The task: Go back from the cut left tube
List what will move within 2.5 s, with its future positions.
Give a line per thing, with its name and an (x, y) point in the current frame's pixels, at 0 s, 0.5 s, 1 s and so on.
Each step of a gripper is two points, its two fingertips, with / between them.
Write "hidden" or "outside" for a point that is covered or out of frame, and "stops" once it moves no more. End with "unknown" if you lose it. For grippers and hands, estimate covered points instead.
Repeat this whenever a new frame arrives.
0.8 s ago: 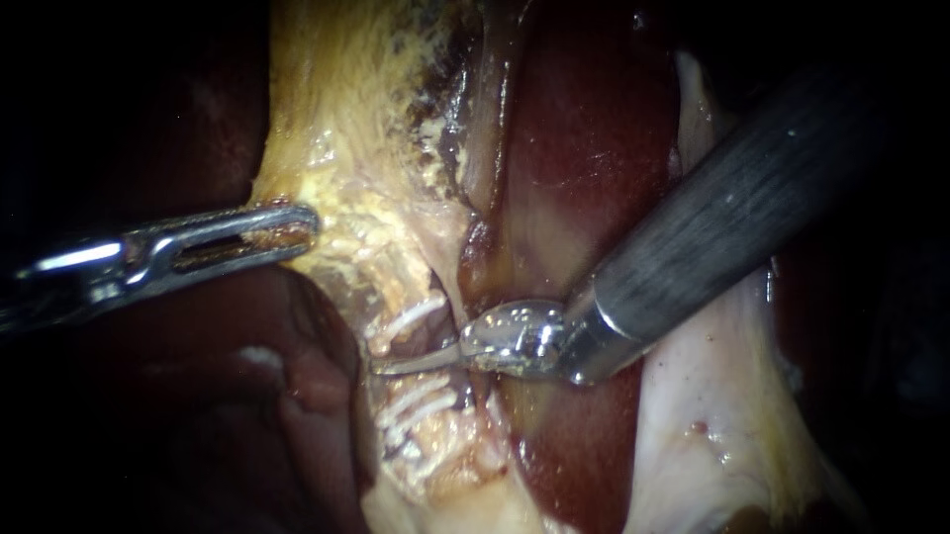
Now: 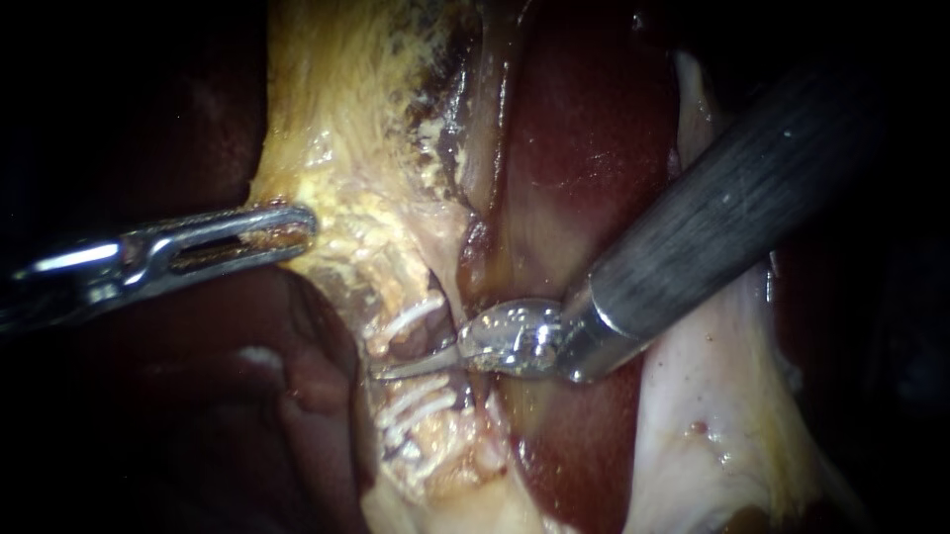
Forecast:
yellow gallbladder: (370, 136) (368, 135) (367, 134) (370, 132) (386, 128) (422, 126)
left grasper forceps: (315, 217)/(312, 237) (313, 214)/(310, 236) (311, 212)/(308, 234) (315, 207)/(312, 230) (340, 199)/(337, 222) (398, 196)/(395, 215)
right surgical scissors: (373, 374)/(370, 377) (415, 356)/(423, 386) (458, 338)/(476, 396) (505, 307)/(527, 384) (546, 266)/(565, 347) (543, 266)/(564, 347)

